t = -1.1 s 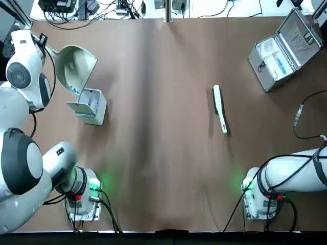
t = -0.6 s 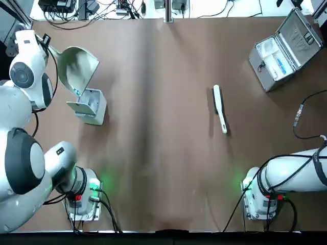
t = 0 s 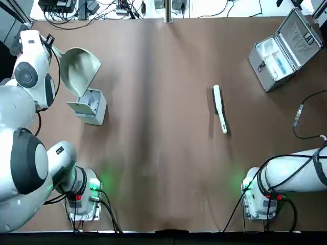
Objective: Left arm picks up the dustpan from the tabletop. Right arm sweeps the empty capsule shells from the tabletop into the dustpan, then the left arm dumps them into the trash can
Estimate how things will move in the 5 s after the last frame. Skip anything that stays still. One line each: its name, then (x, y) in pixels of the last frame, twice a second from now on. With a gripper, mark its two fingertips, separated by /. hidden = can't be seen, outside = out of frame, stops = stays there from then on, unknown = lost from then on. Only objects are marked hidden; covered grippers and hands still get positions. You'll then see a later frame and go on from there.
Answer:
pale green dustpan: (77, 69) (78, 69) (80, 69) (79, 69) (79, 71) (79, 75) (79, 78) (80, 76) (83, 69) (79, 60) (79, 59)
left gripper: (50, 49)/(53, 45) (52, 49)/(55, 45) (53, 49)/(56, 45) (53, 49)/(56, 45) (53, 52)/(56, 48) (53, 56)/(57, 52) (54, 60)/(58, 56) (55, 56)/(58, 52) (59, 47)/(62, 43) (56, 39)/(59, 36) (57, 42)/(61, 38)

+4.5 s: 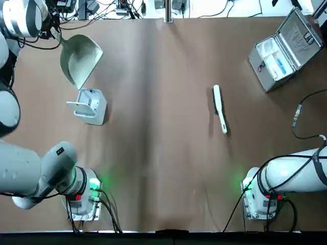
pale green dustpan: (79, 59) (79, 59) (82, 58) (86, 60) (86, 65) stops
left gripper: (56, 39)/(59, 36) (58, 42)/(61, 39) (62, 47)/(64, 43) (65, 55)/(67, 50) (65, 62)/(67, 57) (66, 64)/(67, 58) (64, 65)/(67, 54) (54, 51)/(61, 37) (49, 30)/(62, 18) (57, 15)/(71, 7) (64, 10)/(77, 2)
right gripper: (273, 6)/(296, 7) (273, 6)/(296, 7) (273, 6)/(296, 7) (273, 6)/(296, 7) (274, 6)/(296, 7) (274, 6)/(296, 6) outside (283, 5)/(304, 4) (285, 4)/(306, 4) (286, 3)/(307, 2) (286, 1)/(308, 0)

